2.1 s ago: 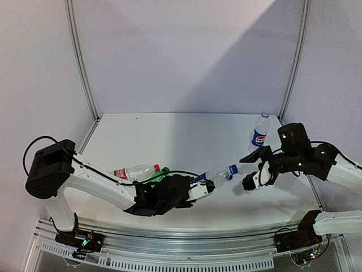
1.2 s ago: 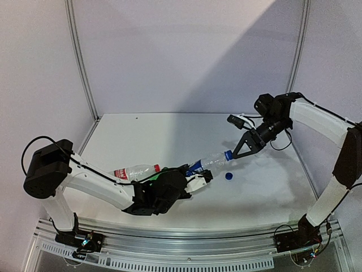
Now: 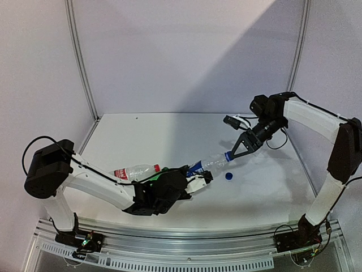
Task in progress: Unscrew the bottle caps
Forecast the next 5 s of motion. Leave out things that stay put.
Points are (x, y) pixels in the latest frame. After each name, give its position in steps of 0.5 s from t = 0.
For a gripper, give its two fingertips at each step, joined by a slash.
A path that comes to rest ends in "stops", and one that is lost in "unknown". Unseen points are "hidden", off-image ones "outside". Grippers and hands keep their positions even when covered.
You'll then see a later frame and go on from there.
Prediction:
clear bottle with blue label: (203, 167) (211, 186) (212, 192) (210, 193) (205, 188) (200, 178) (197, 172) (198, 169) (197, 169) (197, 169) (200, 182)
blue bottle cap: (229, 156) (240, 176) (240, 179) (238, 179) (232, 174) (226, 168) (222, 163) (223, 161) (223, 160) (223, 160) (226, 171)
robot's left gripper: (187, 167)/(191, 178) (199, 185)/(201, 197) (200, 201)/(199, 212) (197, 202)/(197, 212) (194, 195)/(195, 205) (181, 169)/(185, 180) (180, 170)/(182, 179) (181, 168)/(183, 178) (181, 168)/(184, 177) (182, 169)/(185, 179) (188, 184)/(190, 195)
robot's right gripper: (231, 157)/(232, 157) (243, 178)/(240, 170) (243, 179)/(239, 173) (242, 180)/(237, 172) (244, 179)/(238, 161) (237, 146)/(238, 135) (228, 155)/(229, 156) (224, 159)/(227, 161) (224, 160)/(226, 162) (225, 160)/(226, 160) (230, 175)/(227, 168)

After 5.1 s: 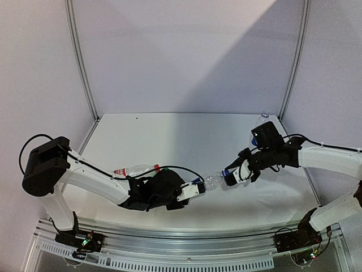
clear bottle with blue label: (201, 185) (202, 181) (199, 171) (196, 162) (194, 157) (198, 159) (200, 160) (201, 160) (210, 151) (254, 152) (272, 153)
blue bottle cap: (226, 173) (230, 171) (233, 190) (234, 200) stops
robot's left gripper: (187, 186)/(190, 197) (188, 184)/(191, 195) (186, 173)/(190, 184) (180, 165)/(186, 176) (182, 161)/(188, 172) (187, 165)/(193, 176) (189, 167)/(196, 178) (189, 166)/(196, 178) (184, 159)/(199, 181) (178, 157)/(195, 177) (179, 158)/(195, 179)
robot's right gripper: (230, 175)/(227, 169) (230, 167)/(228, 163) (247, 161)/(243, 146) (245, 151)/(248, 132) (230, 132)/(233, 125) (225, 135)/(225, 132) (217, 142)/(217, 138) (217, 142)/(216, 139) (222, 130)/(224, 126) (258, 132)/(262, 127) (277, 131)/(281, 128)

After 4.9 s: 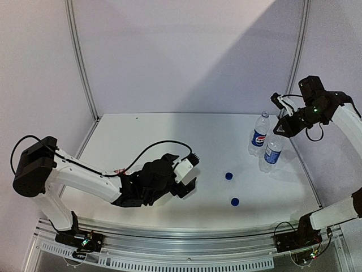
green plastic bottle: hidden hidden hidden hidden hidden (155, 184) (155, 184) (155, 184) (159, 181) (174, 174) (187, 177)
robot's left gripper: (179, 158)/(195, 179) (179, 159)/(195, 179) (179, 159)/(195, 180) (179, 159)/(195, 180) (178, 154)/(196, 173) (162, 149)/(183, 164) (144, 172)/(163, 185) (148, 180)/(162, 192) (153, 184)/(162, 193) (177, 168)/(184, 182) (182, 171)/(187, 185)
robot's right gripper: (275, 131)/(280, 128) (275, 132)/(280, 130) (273, 131)/(278, 129) (272, 131)/(279, 128) (274, 127)/(283, 122) (269, 107)/(277, 101) (230, 141)/(236, 131) (230, 142)/(236, 131) (230, 143)/(236, 132) (233, 143)/(236, 140) (220, 162)/(222, 161)

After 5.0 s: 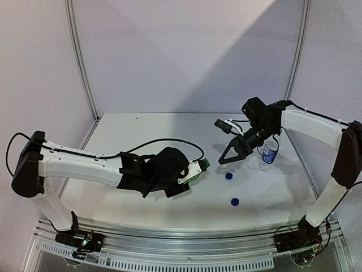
green plastic bottle: (187, 177) (191, 178) (191, 180) (198, 191) (195, 192) (187, 187) (187, 187) (187, 186) (187, 187) (188, 188) (189, 190)
green bottle cap: (206, 163) (209, 166) (209, 168) (218, 181) (214, 181) (205, 176) (204, 174) (205, 174) (204, 175) (205, 177) (209, 182)
robot's left gripper: (182, 171)/(187, 185) (186, 173)/(190, 187) (186, 174)/(191, 188) (196, 186)/(199, 200) (196, 189)/(199, 202) (184, 182)/(188, 194) (183, 180)/(187, 193) (183, 179)/(188, 192) (184, 179)/(189, 192) (186, 182)/(190, 195) (188, 186)/(191, 198)
robot's right gripper: (220, 162)/(222, 161) (210, 164)/(211, 164) (210, 167)/(211, 166) (221, 180)/(218, 173) (230, 184)/(223, 170) (219, 152)/(217, 138) (209, 171)/(211, 169) (206, 172)/(208, 172) (205, 176)/(207, 176) (207, 181)/(207, 176) (211, 184)/(206, 176)

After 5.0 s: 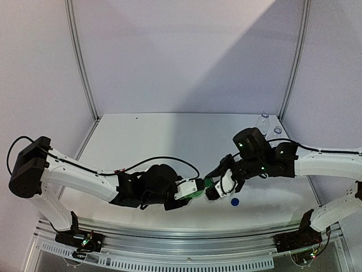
green plastic bottle: (188, 190) (191, 189) (188, 184) (187, 185) (187, 186) (187, 186) (187, 186) (187, 187) (187, 188) (186, 188) (186, 183)
green bottle cap: (209, 182) (209, 178) (205, 172) (205, 174) (205, 175) (205, 175) (205, 176) (205, 177) (206, 180) (206, 179) (203, 172)
robot's left gripper: (188, 185)/(191, 198) (188, 183)/(192, 196) (184, 178)/(189, 190) (183, 179)/(187, 191) (183, 180)/(187, 192) (184, 180)/(188, 192) (183, 181)/(187, 193) (184, 180)/(188, 192) (187, 180)/(191, 192) (185, 183)/(188, 194) (183, 179)/(187, 190)
robot's right gripper: (211, 184)/(207, 177) (223, 179)/(217, 162) (217, 151)/(218, 144) (213, 166)/(215, 168) (207, 172)/(210, 173) (207, 172)/(209, 173) (205, 174)/(208, 174) (205, 178)/(207, 178) (210, 179)/(208, 171) (217, 178)/(211, 167) (229, 137)/(232, 116)

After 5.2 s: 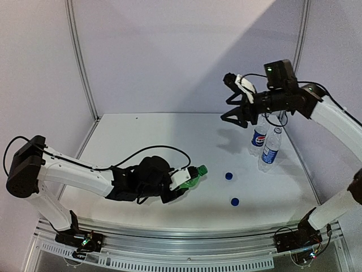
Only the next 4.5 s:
green plastic bottle: (186, 182) (185, 181) (185, 181) (185, 181) (185, 182) (191, 189) (191, 188) (189, 186) (189, 181) (191, 178)
green bottle cap: (203, 170) (202, 169) (202, 169) (202, 170) (202, 171) (211, 181) (212, 193) (210, 200) (208, 197) (208, 197)
robot's left gripper: (183, 178)/(187, 189) (181, 177)/(186, 188) (181, 176)/(186, 188) (181, 176)/(186, 188) (181, 177)/(186, 188) (189, 183)/(192, 196) (190, 188)/(192, 200) (186, 181)/(190, 193) (185, 177)/(190, 189) (191, 173)/(197, 184)
robot's right gripper: (221, 120)/(226, 105) (208, 163)/(213, 164) (204, 165)/(208, 167) (202, 168)/(206, 169) (203, 170)/(204, 169) (215, 183)/(212, 175) (215, 184)/(213, 181) (229, 170)/(224, 160) (232, 139)/(236, 121) (217, 153)/(220, 144)

